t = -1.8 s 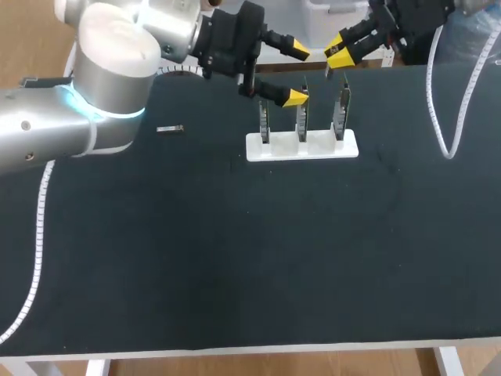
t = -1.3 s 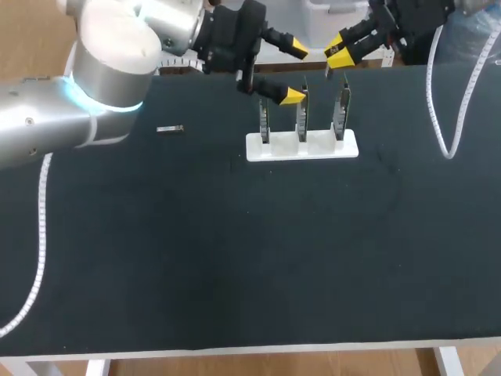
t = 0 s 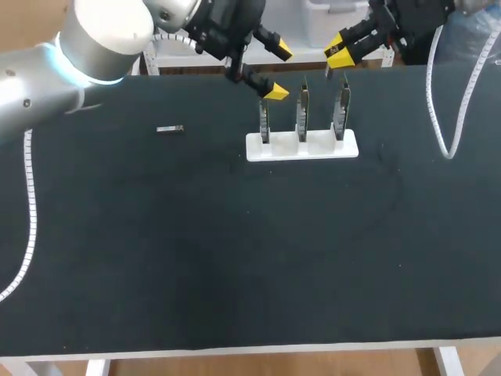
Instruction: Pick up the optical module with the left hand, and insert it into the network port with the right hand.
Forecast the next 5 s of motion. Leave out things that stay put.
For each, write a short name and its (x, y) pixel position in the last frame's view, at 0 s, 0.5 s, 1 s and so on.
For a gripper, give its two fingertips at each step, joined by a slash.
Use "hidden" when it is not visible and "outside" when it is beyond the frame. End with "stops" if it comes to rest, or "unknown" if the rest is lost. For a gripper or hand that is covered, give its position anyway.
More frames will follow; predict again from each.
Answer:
small silver optical module: (329, 65) (329, 65) (329, 65) (326, 70) (322, 76) (318, 77) (316, 78) (316, 79) (315, 78) stops
robot's right gripper: (329, 61)/(326, 56) (329, 61)/(326, 56) (329, 61)/(326, 56) (328, 67)/(325, 62) (321, 73)/(318, 68) (317, 74)/(314, 69) (315, 74)/(313, 70) (316, 77)/(313, 72) (314, 75)/(311, 70) stops

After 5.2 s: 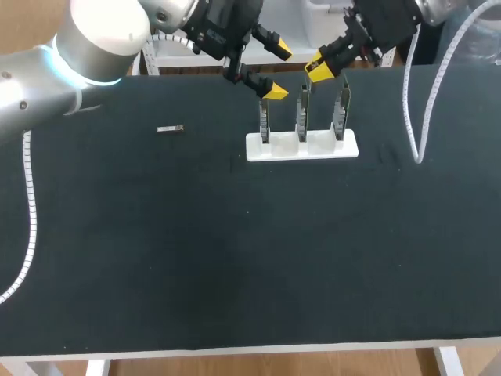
small silver optical module: (312, 79) (311, 74) (312, 76) (309, 76) (309, 77) (307, 76) (306, 75) (305, 74) (304, 74) (306, 67) (309, 66)
robot's right gripper: (310, 76)/(308, 71) (309, 70)/(307, 66) (311, 72)/(309, 68) (308, 73)/(306, 68) (307, 75)/(305, 71) (306, 71)/(304, 67) (304, 72)/(302, 67) (302, 70)/(300, 65) (302, 71)/(300, 66) (304, 63)/(302, 59) (309, 62)/(307, 58)

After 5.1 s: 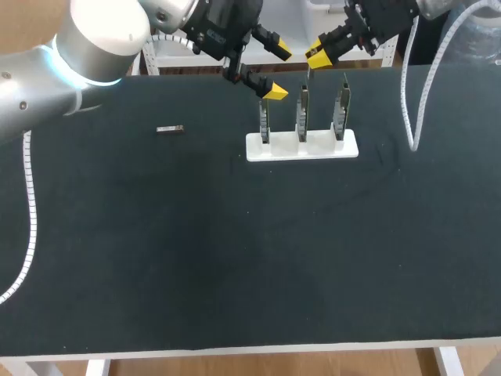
small silver optical module: (310, 67) (314, 67) (305, 71) stops
robot's right gripper: (308, 62)/(307, 58) (312, 64)/(310, 60) (304, 68)/(302, 63) (304, 68)/(302, 64) (304, 69)/(302, 65) (303, 72)/(301, 68) (302, 73)/(300, 69) (303, 73)/(301, 68) (304, 73)/(302, 69) (304, 75)/(302, 71) (302, 70)/(300, 66)

